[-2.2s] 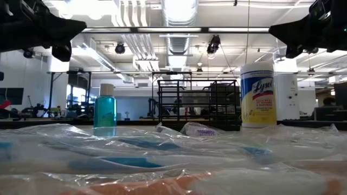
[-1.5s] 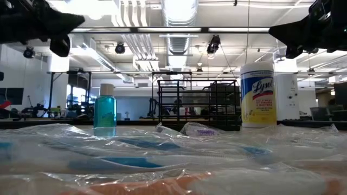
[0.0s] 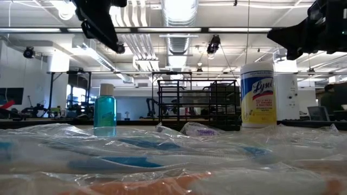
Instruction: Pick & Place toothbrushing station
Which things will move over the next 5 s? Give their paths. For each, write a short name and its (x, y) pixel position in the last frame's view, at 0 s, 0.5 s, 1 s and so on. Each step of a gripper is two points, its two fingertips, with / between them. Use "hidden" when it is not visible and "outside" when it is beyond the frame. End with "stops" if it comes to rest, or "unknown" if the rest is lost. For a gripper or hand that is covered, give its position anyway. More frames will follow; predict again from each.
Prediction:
robot's left gripper: (116, 49)/(116, 43) (116, 66)/(116, 60) (112, 82)/(111, 79) (111, 88)/(110, 86) (112, 91)/(111, 89) (112, 90)/(111, 89) (113, 88)/(112, 87) (114, 95)/(113, 94) (118, 95)/(117, 94) (121, 81)/(121, 78) (108, 89)/(108, 87)

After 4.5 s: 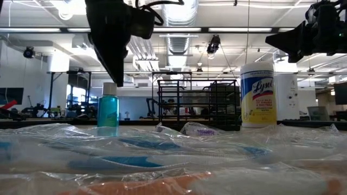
small blue mouthwash bottle: (108, 111) (108, 111) (108, 111) (110, 107) (111, 98) (108, 72) (104, 45) (134, 45) (172, 51) (192, 61) (188, 78)
robot's left gripper: (121, 81)/(121, 78) (108, 89)/(108, 87) (114, 89)/(113, 86) (114, 89)/(114, 88) (119, 61)/(118, 59) (100, 23)/(97, 17) (88, 38)/(84, 32) outside (181, 17)/(179, 15) (183, 45)/(181, 44) (182, 61)/(179, 60)

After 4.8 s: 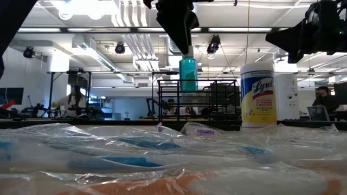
small blue mouthwash bottle: (188, 70) (188, 89) (189, 105) stops
robot's left gripper: (181, 54)/(179, 53) (182, 70)/(180, 69) (182, 85)/(180, 85) (186, 85)/(182, 84) (187, 84)/(183, 84) (189, 79)/(183, 79) (164, 21)/(157, 15) outside (95, 23)/(95, 23) (91, 52)/(90, 52) (91, 52)/(90, 52)
robot's right gripper: (265, 38)/(265, 39) (265, 37)/(265, 38) (265, 38)/(265, 39) (265, 38)/(265, 39) (265, 38)/(265, 39) (265, 38)/(265, 39) (265, 38)/(264, 39) (265, 39)/(264, 40) (265, 38)/(264, 39) (264, 22)/(264, 23) outside

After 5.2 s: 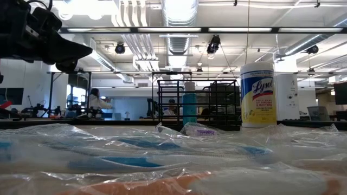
robot's left gripper: (90, 55)/(90, 55) (90, 58)/(89, 58) (89, 62)/(89, 61) stops

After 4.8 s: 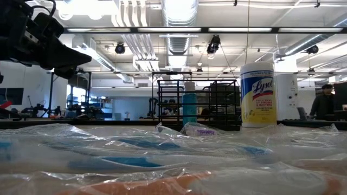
small blue mouthwash bottle: hidden (318, 17) (273, 26) (217, 38) (200, 35) (186, 33) (189, 37) (198, 44) (197, 58) (198, 60) (201, 61)
robot's right gripper: outside outside outside (219, 20)/(219, 24) (208, 19)/(208, 23) (178, 16)/(179, 19) (177, 23)/(179, 26) (197, 27)/(197, 30) (194, 41)/(195, 44) (196, 46)/(196, 49) (198, 45)/(199, 47)

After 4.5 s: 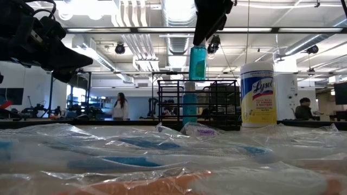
small blue mouthwash bottle: (198, 60) (201, 61) (203, 62) (204, 63) (205, 65) (204, 71) (203, 83) (205, 99) (203, 105) stops
robot's right gripper: (196, 46)/(196, 49) (198, 45)/(199, 47) (201, 47)/(201, 49) (196, 41)/(197, 43) (200, 45)/(201, 48) (201, 57)/(201, 58) (200, 67)/(200, 68) (200, 82)/(201, 83) (200, 89)/(201, 90) (199, 89)/(200, 91) (190, 72)/(191, 75)

